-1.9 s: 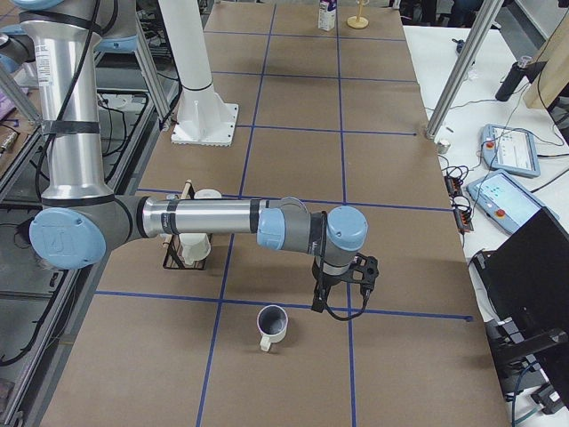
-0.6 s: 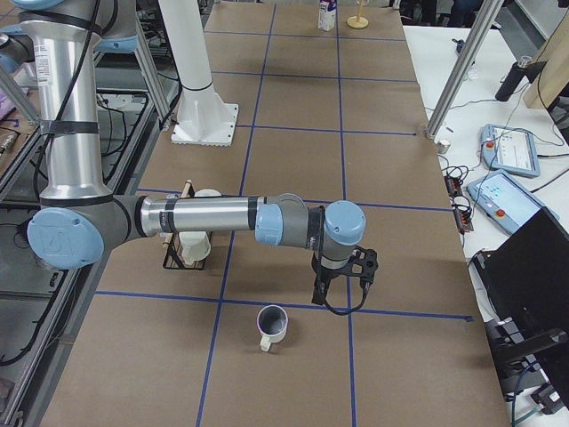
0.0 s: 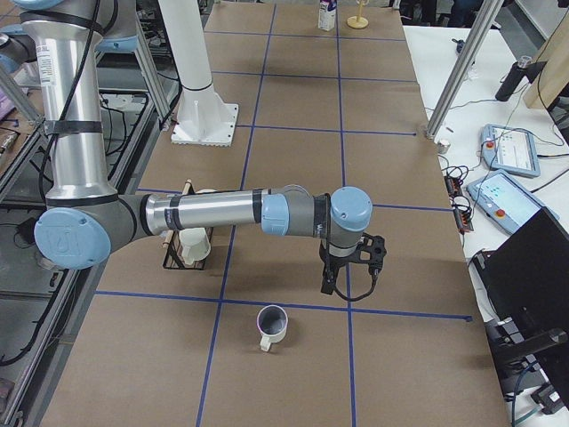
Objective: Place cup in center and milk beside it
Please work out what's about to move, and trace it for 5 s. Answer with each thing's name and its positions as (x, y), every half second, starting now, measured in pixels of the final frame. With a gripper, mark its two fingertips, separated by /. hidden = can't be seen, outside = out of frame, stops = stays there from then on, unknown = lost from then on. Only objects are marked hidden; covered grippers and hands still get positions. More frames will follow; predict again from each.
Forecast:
white mug with dark interior: (272, 326) (272, 326) (272, 326) (272, 326) (272, 326) (272, 326) (272, 326) (272, 326) (272, 321) (310, 282) (335, 236)
left gripper (near arm): (326, 294)/(330, 284) (321, 303)/(324, 293) (315, 313)/(318, 302) (309, 323)/(310, 311) (302, 335)/(299, 323) (299, 344)/(294, 332) (296, 353)/(289, 340) (294, 353)/(287, 342) (293, 346)/(288, 338) (329, 306)/(324, 300) (351, 255)/(347, 249)

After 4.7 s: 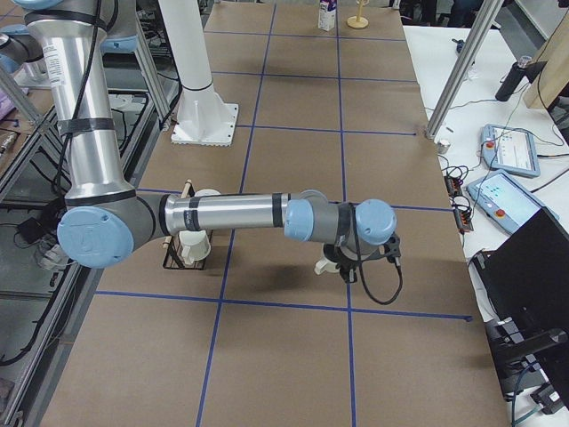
white mug with dark interior: (333, 260) (338, 217) (343, 175) (348, 133) (345, 130) (341, 129) stops
left gripper (near arm): (351, 282)/(346, 277) (351, 234)/(348, 229) (351, 185)/(350, 180) (350, 137)/(352, 132) (346, 132)/(349, 128) (342, 130)/(345, 125) (346, 126)/(349, 121) (353, 122)/(356, 117) (355, 139)/(358, 134) (356, 151)/(359, 146) (354, 156)/(358, 150)

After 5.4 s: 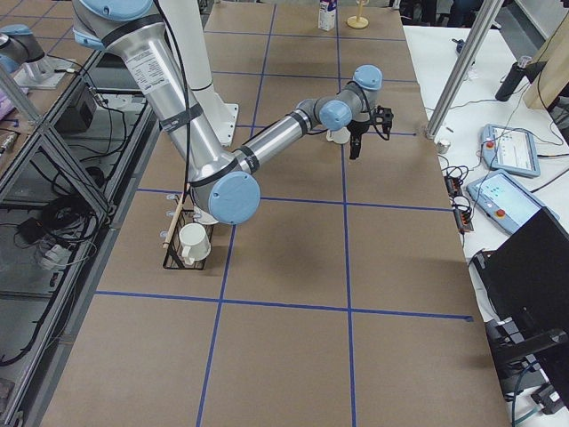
blue and white milk carton: (327, 14) (327, 14) (327, 14) (327, 14) (327, 14) (327, 14) (327, 14) (327, 14) (330, 13) (339, 11) (349, 9)

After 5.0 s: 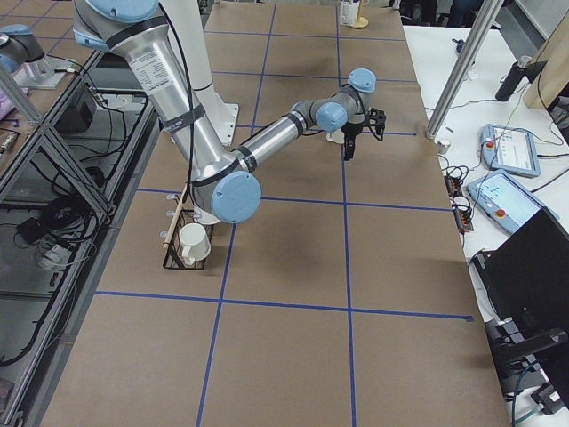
blue and white milk carton: (349, 9) (347, 41) (344, 73) (343, 92) (342, 98) (341, 104) stops
left gripper (near arm): (347, 161)/(350, 155) (352, 171)/(356, 165) (357, 182)/(361, 175) (359, 190)/(363, 183) (358, 195)/(363, 188) (357, 200)/(362, 193) (356, 211)/(361, 204) (355, 223)/(359, 215) (354, 238)/(358, 229) (350, 265)/(354, 256) (345, 288)/(350, 279)
right gripper (far arm): outside outside (346, 73)/(346, 68) (345, 76)/(345, 71) (345, 83)/(345, 77) (344, 89)/(344, 83) (344, 70)/(344, 65) (344, 52)/(344, 46) (344, 37)/(344, 32) outside outside

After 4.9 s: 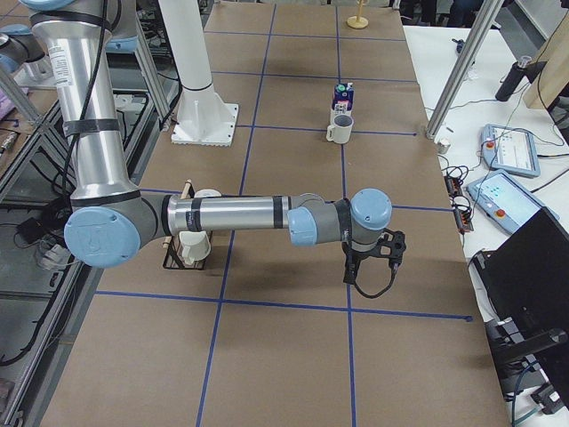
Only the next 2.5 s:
left gripper (near arm): (348, 284)/(352, 275) (340, 299)/(344, 289) (333, 308)/(337, 298) (327, 314)/(331, 304) stops

